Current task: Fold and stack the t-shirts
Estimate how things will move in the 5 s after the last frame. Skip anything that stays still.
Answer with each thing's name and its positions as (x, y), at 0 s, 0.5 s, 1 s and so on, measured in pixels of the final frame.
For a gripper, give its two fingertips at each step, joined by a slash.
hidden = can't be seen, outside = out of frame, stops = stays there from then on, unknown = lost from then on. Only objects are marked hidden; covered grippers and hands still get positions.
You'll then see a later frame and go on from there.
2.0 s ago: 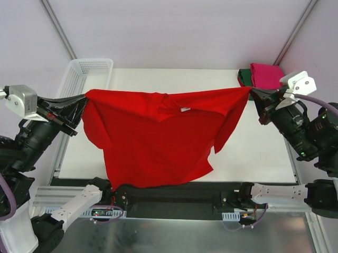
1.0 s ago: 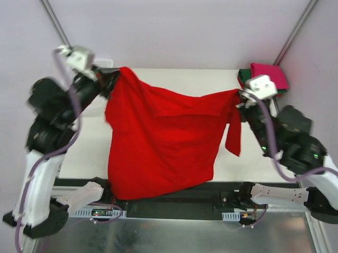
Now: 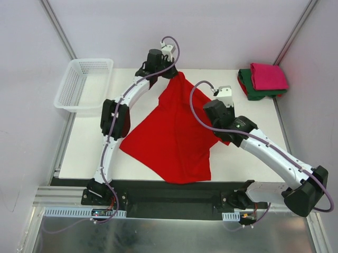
robot's left gripper: (179, 72)/(179, 72) (188, 98)/(200, 101) (155, 84)/(169, 85) (131, 127)/(146, 124) (121, 147)/(136, 141) stops
robot's right gripper: (228, 115)/(228, 115) (224, 119)/(232, 119) (222, 117)/(235, 116) (195, 103)/(206, 101) (174, 106)/(184, 102) (166, 112)/(173, 107) (160, 104)/(170, 98) (163, 100)/(171, 96) (167, 104)/(175, 99) (170, 107)/(176, 103) (177, 110)/(177, 110)

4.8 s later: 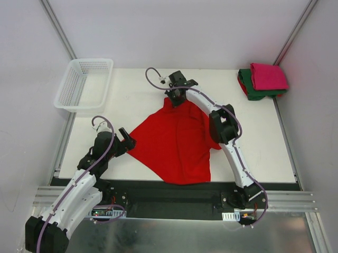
red t-shirt: (177, 140) (178, 142) (178, 146) stops
robot's right gripper: (174, 107)/(174, 107) (183, 113)/(183, 113) (184, 128)/(188, 126) (179, 116)/(185, 113) (176, 116)/(182, 112) (177, 117)/(183, 113) (180, 116)/(180, 116) (183, 116)/(183, 116) (183, 111)/(183, 111) (174, 130)/(174, 130) (177, 127)/(181, 123)

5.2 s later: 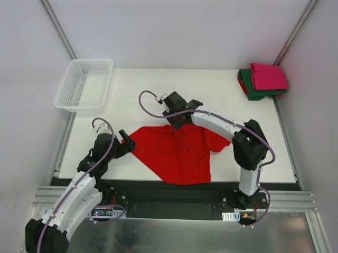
robot's left gripper: (120, 149)/(135, 142) (120, 149)/(135, 142) (120, 149)/(135, 142) (120, 149)/(135, 142) (120, 149)/(135, 142) (120, 149)/(135, 143) (120, 149)/(135, 143) (120, 149)/(135, 143) (120, 149)/(135, 143) (119, 150)/(134, 143) (119, 142)/(133, 134)

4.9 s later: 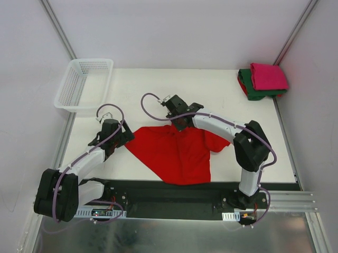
red t-shirt: (179, 147) (179, 147) (179, 147) (179, 145) (177, 137) (179, 129) (188, 138) (189, 154) (202, 158) (218, 160) (204, 164)
robot's left gripper: (119, 141)/(133, 134) (124, 138)/(133, 133) (129, 138)/(129, 138) (125, 126)/(125, 126) (117, 115)/(118, 115) (107, 103)/(108, 103) (105, 104)/(105, 104) (97, 120)/(97, 120) (122, 95)/(123, 95) (92, 130)/(93, 130) (94, 121)/(94, 122)
robot's right gripper: (181, 126)/(181, 126) (182, 125)/(182, 125) (183, 125)/(183, 125) (192, 115)/(192, 115) (227, 92)/(227, 92) (268, 92)/(268, 92) (291, 97)/(291, 97) (300, 102)/(300, 102) (229, 79)/(229, 79) (335, 110)/(335, 110) (317, 96)/(317, 96)

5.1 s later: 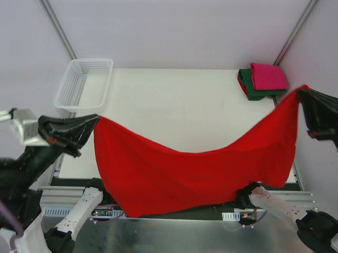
red t-shirt: (194, 164) (202, 170) (210, 175) (183, 154) (168, 134) (167, 129) (167, 128) stops
robot's left gripper: (99, 113)/(99, 113) (103, 95)/(103, 95) (57, 164)/(58, 164) (107, 62)/(107, 62) (128, 76)/(128, 76) (130, 82)/(130, 82) (131, 69)/(131, 69) (133, 64)/(133, 64) (123, 62)/(139, 66) (116, 67)/(133, 70) (116, 78)/(134, 79)
robot's right gripper: (300, 85)/(300, 85) (290, 63)/(290, 63) outside (265, 36)/(265, 36) (214, 67)/(214, 67) (220, 65)/(220, 65) (222, 63)/(222, 63) (229, 65)/(229, 65) (229, 61)/(240, 61) (222, 67)/(240, 66) (206, 96)/(206, 96)

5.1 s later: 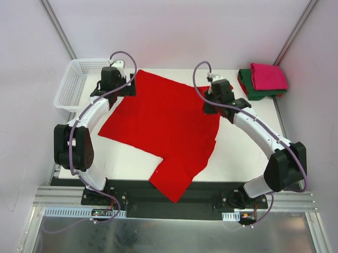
red t-shirt: (167, 126) (167, 126) (167, 126) (170, 127) (177, 131) (177, 131) (177, 131) (177, 131) (180, 131) (185, 132) (185, 132)
robot's left gripper: (119, 89)/(136, 89) (127, 104)/(143, 104) stops
robot's right gripper: (203, 109)/(203, 109) (197, 146)/(197, 146) (198, 152)/(198, 152) (209, 152)/(209, 152) (230, 160)/(230, 160) (216, 150)/(216, 150) (205, 153)/(205, 153) (206, 154)/(206, 154) (211, 151)/(211, 151) (219, 151)/(219, 151) (214, 122)/(214, 122)

